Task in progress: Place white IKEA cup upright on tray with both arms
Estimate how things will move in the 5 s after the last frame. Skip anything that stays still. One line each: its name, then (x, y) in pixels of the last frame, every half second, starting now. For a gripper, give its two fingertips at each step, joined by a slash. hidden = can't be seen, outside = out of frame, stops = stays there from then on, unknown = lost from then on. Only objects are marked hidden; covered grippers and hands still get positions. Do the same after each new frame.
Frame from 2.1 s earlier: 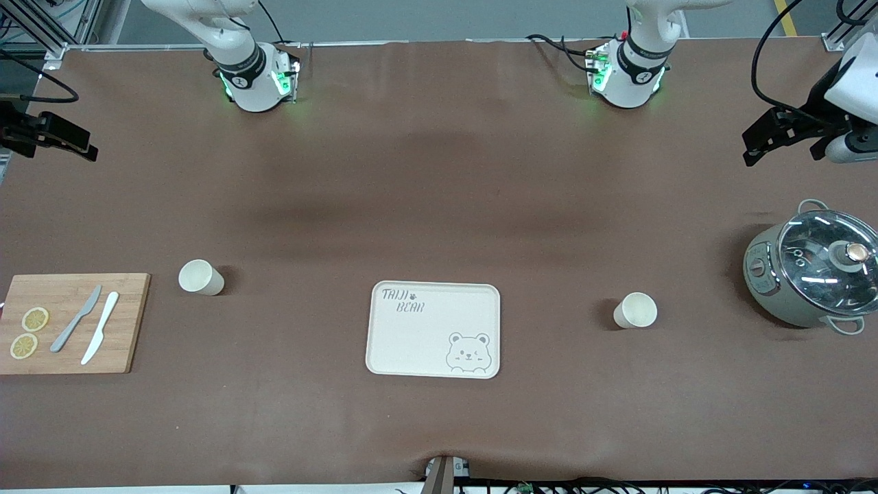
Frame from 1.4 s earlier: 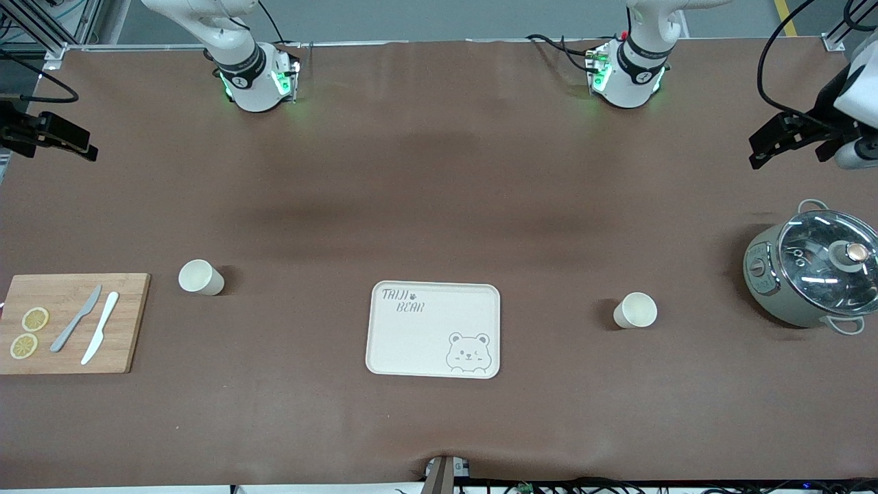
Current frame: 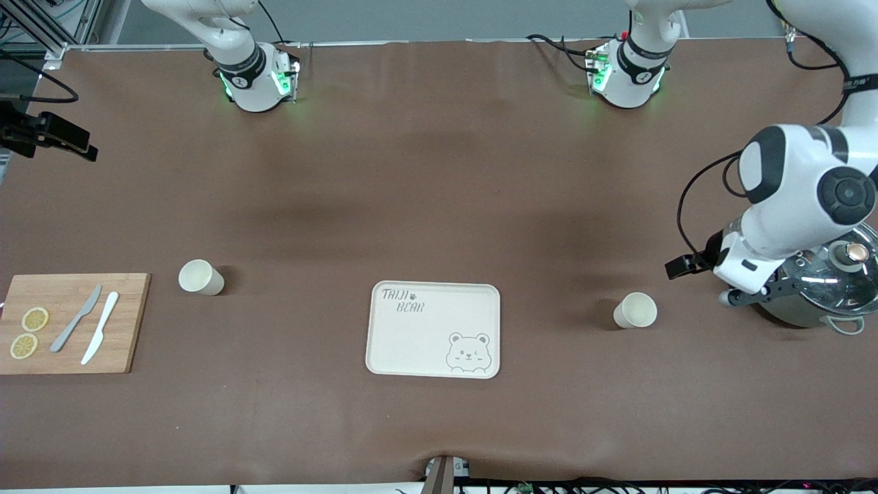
white cup: (635, 310) (635, 310) (635, 310) (635, 310) (629, 314) (621, 319) (571, 320) (514, 320) (488, 321) (476, 322) (475, 323)
robot's left gripper: (670, 276)/(711, 267) (654, 300)/(688, 292) (647, 308)/(673, 301) (645, 307)/(659, 304) (648, 309)/(649, 308) (639, 315)/(640, 315) (581, 317)/(582, 317) (523, 316)/(524, 315) (491, 316)/(493, 315) (484, 317)/(492, 313) (490, 332)/(524, 317)
robot's right gripper: (37, 153)/(95, 156) (37, 153)/(95, 156) (36, 154)/(94, 157) (46, 165)/(102, 169) (73, 192)/(124, 196) (93, 235)/(139, 240) (114, 247)/(155, 253) (135, 262)/(173, 268) (157, 267)/(192, 272) (173, 273)/(197, 277) (187, 278)/(188, 278)

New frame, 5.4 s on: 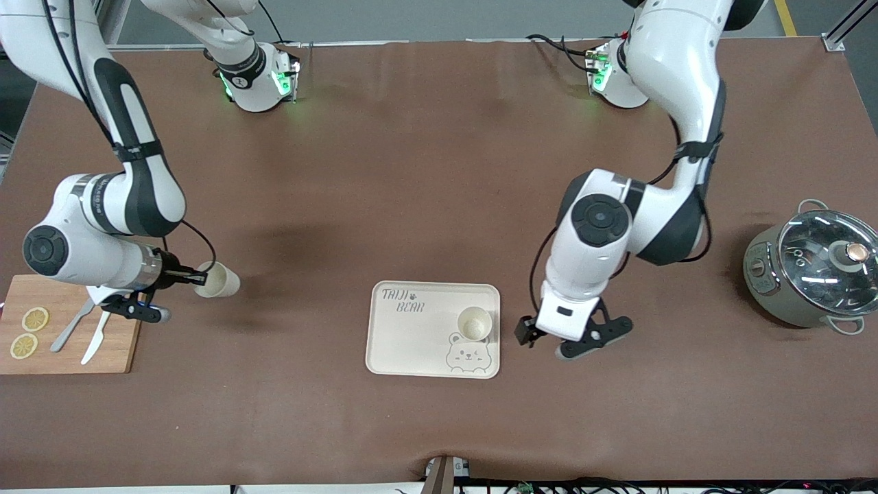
white cup: (217, 281) (298, 298) (358, 309) (392, 301) (390, 307) stops
robot's left gripper: (530, 342)/(570, 325) (608, 326)/(652, 308) (681, 296)/(732, 279) (735, 246)/(791, 229) (773, 215)/(833, 201) (772, 184)/(832, 172) (767, 180)/(827, 170) (762, 182)/(821, 173) (759, 182)/(818, 173) (755, 180)/(815, 171) (751, 179)/(810, 171)
robot's right gripper: (203, 278)/(204, 278) (286, 292)/(287, 292) (352, 300)/(352, 301) (385, 292)/(386, 293) (381, 300)/(382, 302) (368, 291)/(388, 311) (284, 265)/(313, 299) (196, 232)/(233, 260) (101, 213)/(148, 225) (41, 179)/(94, 183) (48, 171)/(105, 173)

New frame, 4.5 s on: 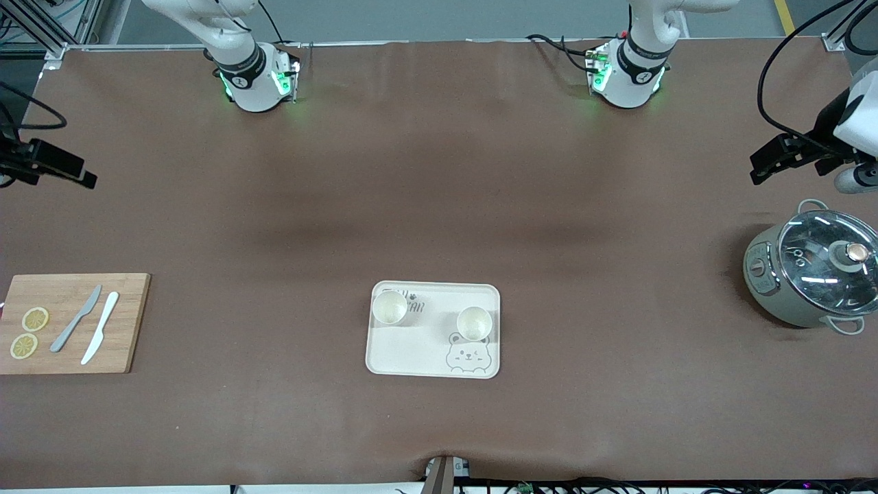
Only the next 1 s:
robot's right gripper: (41, 179)/(94, 183) (48, 171)/(105, 173) (50, 166)/(110, 165)

